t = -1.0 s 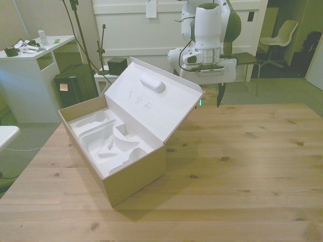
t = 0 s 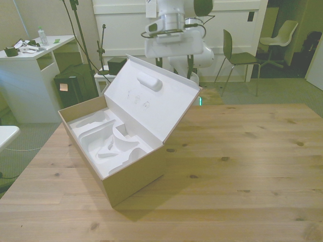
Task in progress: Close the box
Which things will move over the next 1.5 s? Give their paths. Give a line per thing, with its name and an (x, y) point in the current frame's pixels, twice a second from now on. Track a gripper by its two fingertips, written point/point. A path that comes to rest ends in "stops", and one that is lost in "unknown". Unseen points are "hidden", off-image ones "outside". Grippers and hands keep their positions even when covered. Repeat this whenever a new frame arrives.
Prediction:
cardboard box with hinged lid: (128, 129) (121, 130) (113, 141) (113, 146)
robot gripper: (161, 81)/(188, 80) (121, 63)/(143, 61) (111, 69)/(130, 67) (156, 86)/(180, 83)

